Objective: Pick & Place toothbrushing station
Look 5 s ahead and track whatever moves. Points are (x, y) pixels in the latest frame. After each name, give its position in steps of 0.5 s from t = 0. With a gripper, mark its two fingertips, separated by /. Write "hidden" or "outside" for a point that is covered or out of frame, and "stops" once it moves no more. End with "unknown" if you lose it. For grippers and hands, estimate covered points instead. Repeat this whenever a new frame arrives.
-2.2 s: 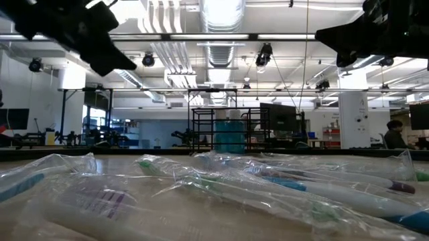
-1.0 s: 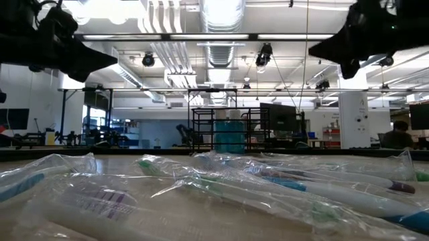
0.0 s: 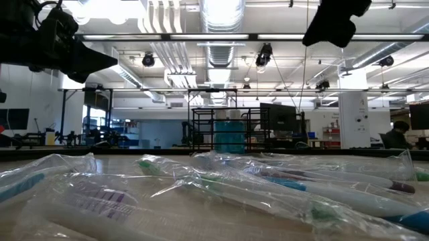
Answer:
wrapped blue and white toothbrush: (260, 161) (260, 161) (260, 161) (260, 161) (260, 161) (259, 138) (271, 82) (309, 30) (330, 15) (315, 21) (280, 34)
wrapped purple and white toothbrush: (315, 175) (315, 175) (315, 175) (315, 175) (315, 175) (319, 175) (324, 176) stops
robot's left gripper: (115, 66)/(115, 66) (115, 66)/(115, 66) (115, 67)/(115, 67) (115, 74)/(114, 74) (116, 67)/(116, 67) (117, 65)/(116, 64) (116, 64)/(116, 64) (116, 71)/(115, 70) (116, 71)/(115, 71) (116, 72)/(115, 71) (115, 80)/(115, 79)
robot's right gripper: (303, 43)/(303, 45) (298, 83)/(298, 84) (257, 131)/(257, 132) (253, 154)/(254, 154) (260, 176)/(260, 174) (255, 152)/(255, 152) (258, 45)/(258, 46) outside (332, 15)/(332, 16) (312, 22)/(312, 23) (276, 37)/(276, 38)

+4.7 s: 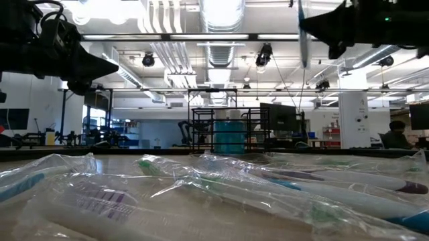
wrapped blue and white toothbrush: (302, 22) (265, 42) (259, 60) (252, 79) (250, 89) (250, 98) (249, 102) (249, 102) (249, 102) (248, 102) (246, 96)
robot's right gripper: (297, 23)/(297, 24) (262, 44)/(262, 44) (247, 69)/(247, 70) (249, 83)/(249, 83) (244, 96)/(244, 96) (242, 94)/(244, 96) (242, 88)/(245, 92) (248, 87)/(251, 92) (244, 76)/(247, 82) (235, 75)/(243, 80) (234, 91)/(238, 93)

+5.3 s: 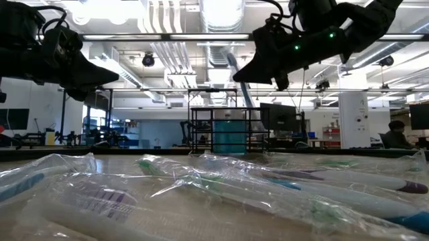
wrapped blue and white toothbrush: (244, 89) (253, 97) (253, 102) (253, 107) stops
robot's left gripper: (115, 81)/(115, 80) (115, 81)/(114, 81) (115, 82)/(114, 81) (114, 86)/(113, 85) (114, 85)/(114, 85) (114, 85)/(114, 84) (114, 82)/(114, 82) (115, 78)/(115, 77) (115, 71)/(115, 71) (115, 66)/(115, 66) (113, 58)/(113, 57)
robot's right gripper: (233, 78)/(234, 78) (246, 80)/(246, 80) (250, 90)/(250, 90) (241, 102)/(242, 103) (240, 91)/(247, 97) (249, 80)/(256, 87) (274, 28)/(274, 41) (307, 34)/(304, 43) (309, 65)/(309, 65) (322, 83)/(322, 83) (340, 77)/(340, 77)

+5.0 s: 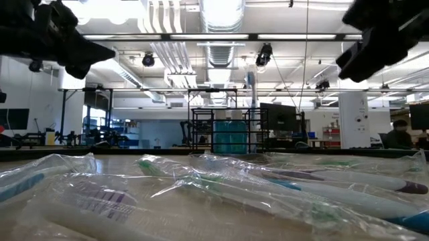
wrapped green and white toothbrush: (345, 163) (345, 163) (345, 163) (345, 163) (345, 163) (334, 126) (315, 65) (291, 29) (263, 9) (236, 8) (213, 7)
robot's left gripper: (113, 58)/(113, 57) (113, 52)/(112, 51) (112, 54)/(112, 53) (112, 55)/(112, 55) (112, 55)/(112, 55) (111, 54)/(111, 54) (110, 56)/(110, 55) (132, 39)/(131, 37) (160, 20)/(153, 7) (187, 1)/outside outside
robot's right gripper: (340, 77)/(340, 77) (353, 88)/(353, 88) (350, 120)/(347, 123) (357, 159)/(353, 155) (363, 174)/(356, 168) (362, 160)/(361, 160) (327, 86)/(326, 87) (291, 34)/(290, 35) (259, 13)/(258, 14) (215, 19)/(215, 19) (211, 18)/(212, 19)

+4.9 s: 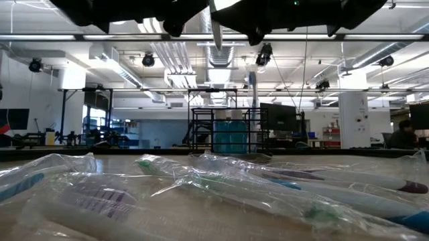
wrapped green and white toothbrush: (213, 7) (213, 7) (209, 9) (165, 11) (121, 12) (96, 22) (99, 44) (133, 47) (167, 50) (200, 54) (206, 84)
robot's left gripper: outside outside outside outside outside (100, 18)/(99, 17) (101, 40)/(100, 39) (102, 9)/(101, 8) (154, 10)/(154, 9) (204, 48)/(204, 47) (213, 81)/(214, 81)
robot's right gripper: (211, 17)/(211, 18) (212, 19)/(212, 20) (212, 13)/(212, 17) outside/(238, 4) outside (321, 15)/(321, 15) (328, 27)/(328, 27) (322, 33)/(322, 33) (321, 35)/(321, 35) (317, 49)/(317, 49) (315, 55)/(315, 55)

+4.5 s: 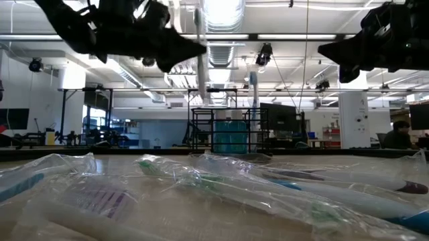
wrapped green and white toothbrush: (200, 54) (206, 84) (209, 106) stops
robot's left gripper: (204, 48)/(204, 47) (213, 81)/(214, 81) (216, 106)/(216, 106) (213, 110)/(214, 109) (212, 100)/(213, 97) (191, 50)/(188, 40) outside (108, 38)/(108, 38) (110, 70)/(110, 70) stops
robot's right gripper: (317, 49)/(317, 49) (315, 55)/(315, 55) (316, 43)/(316, 43) (316, 43)/(316, 43) (316, 43)/(316, 43) (316, 43)/(316, 44) (318, 42)/(318, 42) (318, 42)/(318, 42) (317, 44)/(317, 44) (324, 65)/(324, 65) (319, 54)/(319, 54)

